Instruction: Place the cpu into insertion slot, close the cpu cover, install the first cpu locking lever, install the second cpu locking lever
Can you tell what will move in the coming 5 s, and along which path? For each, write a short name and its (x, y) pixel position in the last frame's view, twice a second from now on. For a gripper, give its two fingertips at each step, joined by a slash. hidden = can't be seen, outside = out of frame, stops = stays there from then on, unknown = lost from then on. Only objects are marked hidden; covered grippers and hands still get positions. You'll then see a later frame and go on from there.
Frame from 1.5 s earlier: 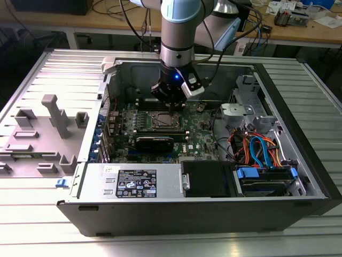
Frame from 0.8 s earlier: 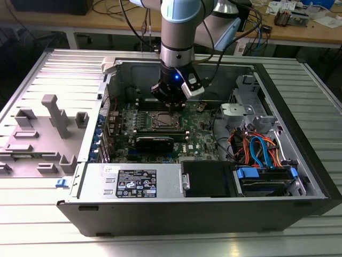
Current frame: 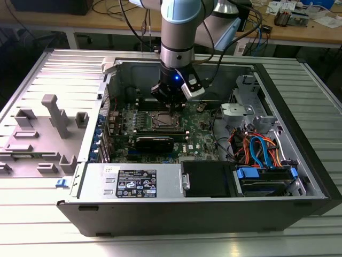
gripper: (172, 112)/(171, 112) (172, 113)/(172, 113) (172, 114)/(172, 114) (172, 114)/(172, 114) (172, 115)/(172, 115) (172, 115)/(172, 115) (172, 115)/(172, 115) (174, 115)/(174, 115) (175, 114)/(174, 114) (175, 115)/(175, 115) (175, 118)/(175, 118)

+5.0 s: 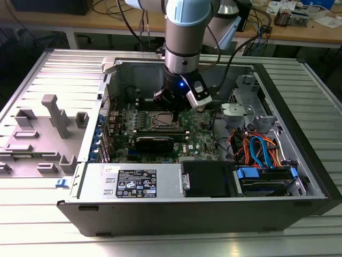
gripper: (175, 118)/(175, 118) (175, 120)/(175, 120) (175, 121)/(175, 121) (173, 122)/(173, 122) (171, 124)/(171, 124) (171, 124)/(171, 124) (171, 124)/(171, 124) (171, 123)/(171, 123) (171, 122)/(171, 122) (166, 124)/(166, 124) (160, 124)/(160, 124)

